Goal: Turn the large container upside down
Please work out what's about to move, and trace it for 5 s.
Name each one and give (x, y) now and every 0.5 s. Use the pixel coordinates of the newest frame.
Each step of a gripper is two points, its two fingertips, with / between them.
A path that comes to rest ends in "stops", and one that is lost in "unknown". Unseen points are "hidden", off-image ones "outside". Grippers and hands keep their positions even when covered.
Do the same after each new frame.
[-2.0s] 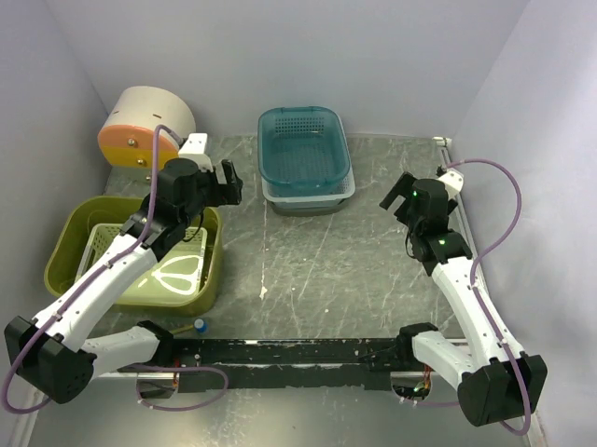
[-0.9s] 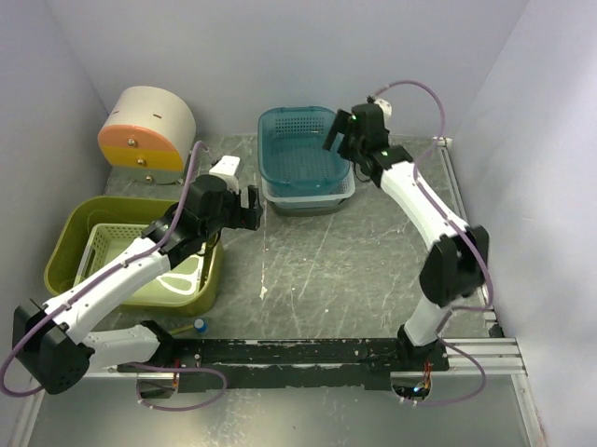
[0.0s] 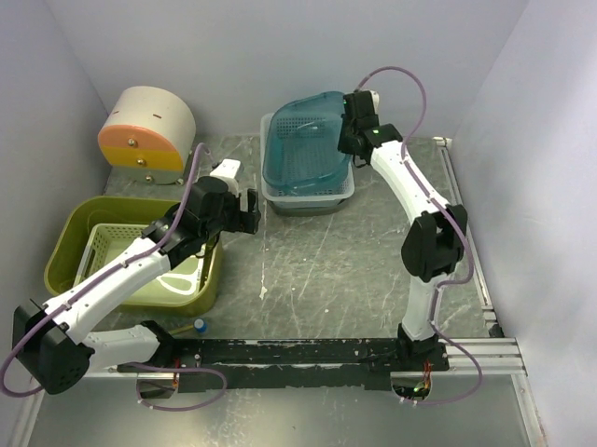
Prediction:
teal translucent tub: (306, 145) (335, 147) (388, 178) (406, 205) (403, 217) (405, 218) (406, 218) (412, 215) (415, 179) (384, 189) (374, 207)
robot's left gripper: (228, 208)/(259, 214) (229, 206)/(260, 212) (250, 203)/(279, 211) (255, 205)/(283, 213) (256, 205)/(283, 214) (254, 208)/(282, 216) (253, 210)/(280, 218) (253, 210)/(280, 219) (254, 212)/(281, 220) (255, 214)/(282, 222) (259, 214)/(285, 223)
robot's right gripper: (344, 146)/(348, 147) (384, 146)/(388, 146) (448, 177)/(452, 178) (418, 208)/(440, 210) (405, 181)/(439, 193) (373, 180)/(392, 191) (371, 182)/(382, 188) (376, 189)/(378, 190) (401, 149)/(403, 151) (384, 163)/(383, 164) (401, 186)/(399, 188)

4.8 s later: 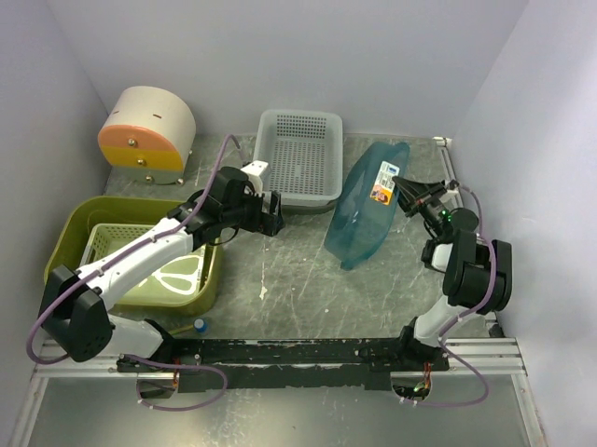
teal translucent tub: (367, 204) (388, 214) (396, 226) (395, 231) (397, 228) (404, 204) (408, 187) stops
white perforated basket: (298, 157) (298, 157) (298, 157) (298, 157) (298, 157) (298, 157) (298, 157) (298, 156) (313, 156) (327, 187) (332, 224)
robot's left gripper: (257, 215)/(284, 224) (262, 213)/(288, 221) (266, 214)/(292, 223) (264, 212)/(290, 221) (253, 205)/(282, 210) (251, 202)/(280, 208) (249, 205)/(278, 211) (246, 205)/(276, 210) (245, 207)/(275, 212) (229, 181)/(258, 183) (248, 198)/(275, 198)
robot's right gripper: (393, 178)/(391, 180) (419, 199)/(414, 211) (446, 193)/(460, 222) (360, 217)/(388, 234) (333, 266)/(364, 279) (374, 216)/(400, 235) (339, 169)/(366, 182) (336, 173)/(346, 176) (342, 158)/(345, 159) (370, 181)/(372, 181) (380, 229)/(383, 229)

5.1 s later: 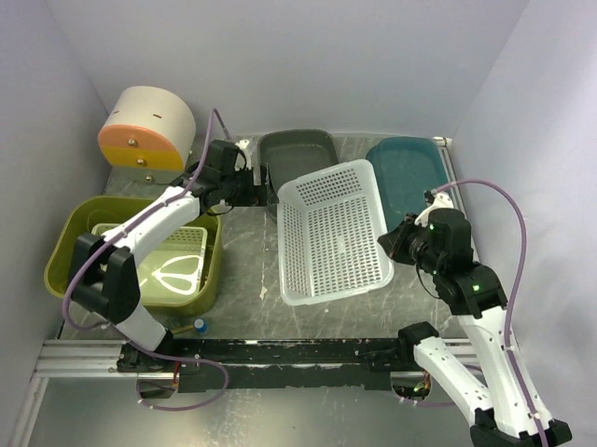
white perforated basket: (334, 233) (345, 244) (359, 243) (370, 257) (344, 256) (332, 254) (326, 250) (320, 246) (301, 222) (320, 235) (327, 241)
dark gray tray: (301, 175) (302, 188) (301, 190) (296, 180) (286, 170) (285, 168) (284, 165) (283, 162) stops
robot's left gripper: (252, 201)/(278, 200) (271, 191)/(295, 189) (272, 193)/(296, 190) (256, 183)/(280, 178) (271, 170)/(297, 168) (272, 161)/(299, 161) (229, 175)/(260, 173) (213, 180)/(245, 176) (225, 150)/(256, 146) (229, 147)/(259, 145) (236, 155)/(265, 154)
robot's right gripper: (382, 239)/(384, 240) (393, 250)/(395, 250) (407, 245)/(409, 245) (416, 253)/(419, 254) (385, 256)/(387, 257) (367, 234)/(397, 244) (279, 251)/(313, 245) (284, 254)/(287, 253) (289, 211)/(292, 212) (312, 221)/(313, 223) (355, 210)/(361, 221)

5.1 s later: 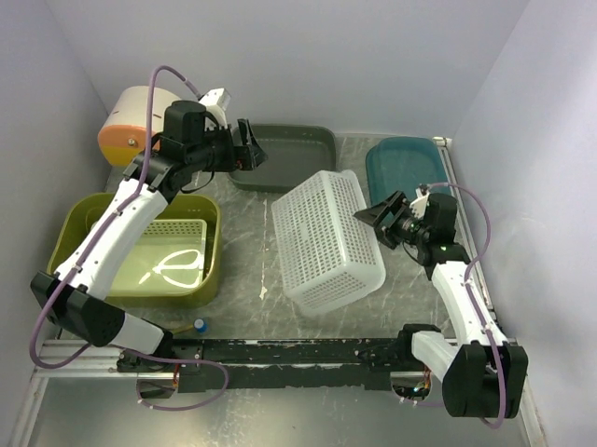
teal translucent tub: (409, 186) (409, 186) (409, 186) (409, 181) (410, 173) stops
white perforated basket: (327, 242) (306, 260) (309, 260) (325, 264) (364, 271) (396, 274) (411, 275) (430, 278) stops
dark gray tray: (282, 158) (282, 158) (282, 158) (282, 158) (282, 158) (282, 158) (282, 158) (282, 158) (282, 158) (283, 164) (288, 194)
robot's left gripper: (238, 157)/(267, 157) (253, 191)/(281, 192) (262, 240)/(289, 243) (285, 253)/(310, 257) (322, 259)/(345, 266) (364, 261)/(384, 267) (350, 275)/(369, 283) (396, 271)/(413, 283) (320, 219)/(340, 230) (280, 172)/(304, 175) (319, 226)/(341, 234)
robot's right gripper: (356, 214)/(367, 229) (366, 226)/(389, 244) (384, 215)/(410, 234) (388, 202)/(409, 222) (396, 174)/(417, 194) (414, 155)/(440, 176) (418, 171)/(447, 191) (425, 172)/(455, 193) (422, 179)/(453, 199) (410, 191)/(439, 211) (406, 196)/(434, 215)

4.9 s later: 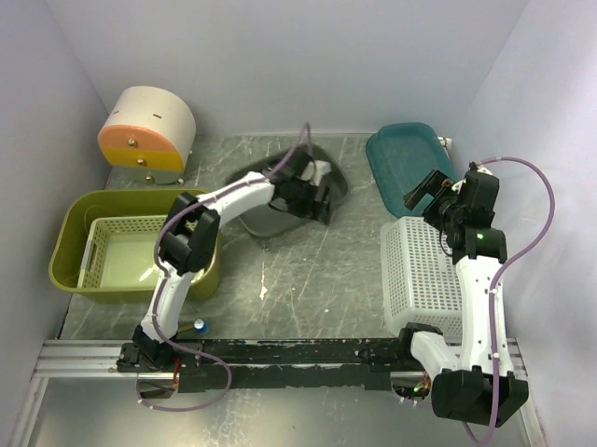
dark gray tray: (286, 191) (298, 218) (311, 221) (338, 217) (341, 202) (336, 203) (328, 195) (320, 205) (320, 206) (321, 184) (321, 182)
robot's left gripper: (308, 219)/(330, 225) (319, 225)/(342, 242) (335, 254)/(339, 256) (361, 231)/(362, 232) (346, 205)/(346, 204) (326, 190)/(326, 187) (295, 194)/(306, 183) (269, 187)/(293, 182) (253, 166)/(283, 167) (212, 198)/(242, 198) (179, 221)/(204, 213)
robot's right gripper: (406, 197)/(434, 216) (404, 200)/(432, 219) (404, 199)/(432, 219) (418, 181)/(449, 202) (436, 175)/(468, 198) (435, 178)/(467, 200) (431, 183)/(463, 205) (389, 202)/(417, 216) (294, 256)/(324, 255) (302, 224)/(332, 226) (306, 223)/(336, 225)

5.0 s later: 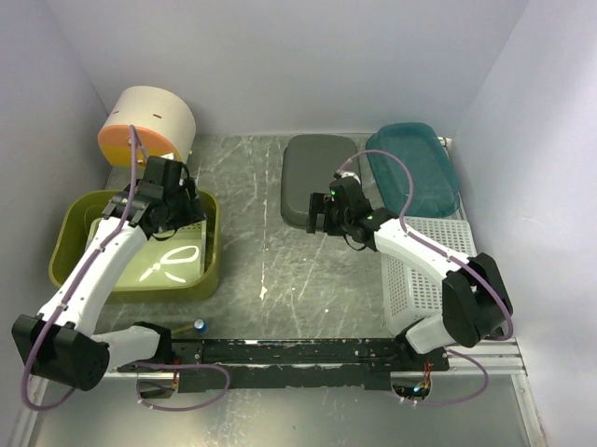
pale green perforated basket: (144, 251) (144, 251) (136, 226) (140, 162) (272, 163) (326, 228) (325, 244) (323, 262) (306, 259) (289, 255) (307, 270)
robot's left gripper: (179, 223)/(203, 215) (192, 247)/(209, 242) (189, 215)/(191, 215) (178, 150)/(179, 150) (293, 170)/(294, 170) (323, 220)/(323, 220) (322, 231)/(322, 230) (320, 236)/(319, 235) (290, 229)/(287, 213) (268, 222)/(288, 212) (290, 226)/(316, 228)
robot's right gripper: (307, 225)/(338, 227) (310, 231)/(341, 233) (314, 229)/(346, 231) (335, 202)/(369, 208) (412, 181)/(446, 205) (469, 181)/(503, 215) (461, 181)/(496, 213) (456, 180)/(490, 211) (448, 181)/(483, 211) (417, 184)/(454, 205) (383, 185)/(421, 196)

